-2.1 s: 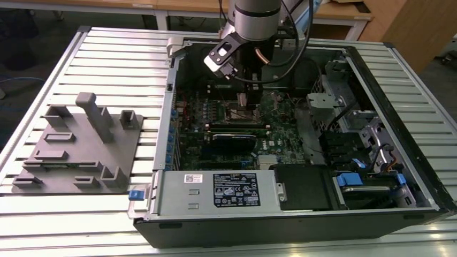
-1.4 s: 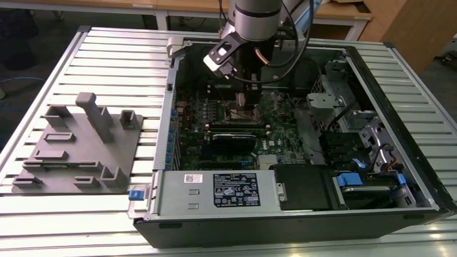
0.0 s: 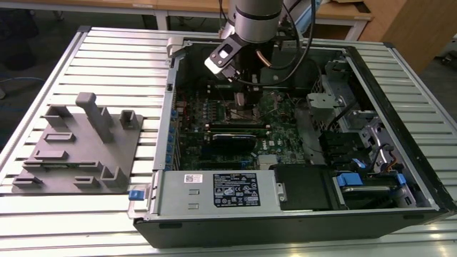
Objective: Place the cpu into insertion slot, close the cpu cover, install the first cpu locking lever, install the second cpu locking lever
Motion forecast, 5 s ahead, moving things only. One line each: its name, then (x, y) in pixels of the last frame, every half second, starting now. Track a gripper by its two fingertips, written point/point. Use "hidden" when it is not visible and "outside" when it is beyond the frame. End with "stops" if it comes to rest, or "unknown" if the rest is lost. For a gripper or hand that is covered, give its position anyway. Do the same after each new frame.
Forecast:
silver cpu chip: (240, 99) (239, 100) (239, 100) (238, 100) (237, 101) (237, 104) (237, 106) (237, 107) stops
gripper: (247, 110)/(245, 97) (248, 112)/(245, 98) (246, 113)/(243, 100) (245, 111)/(242, 98) (245, 112)/(242, 99) (244, 115)/(241, 102) (244, 117)/(241, 104) (243, 118)/(241, 104) stops

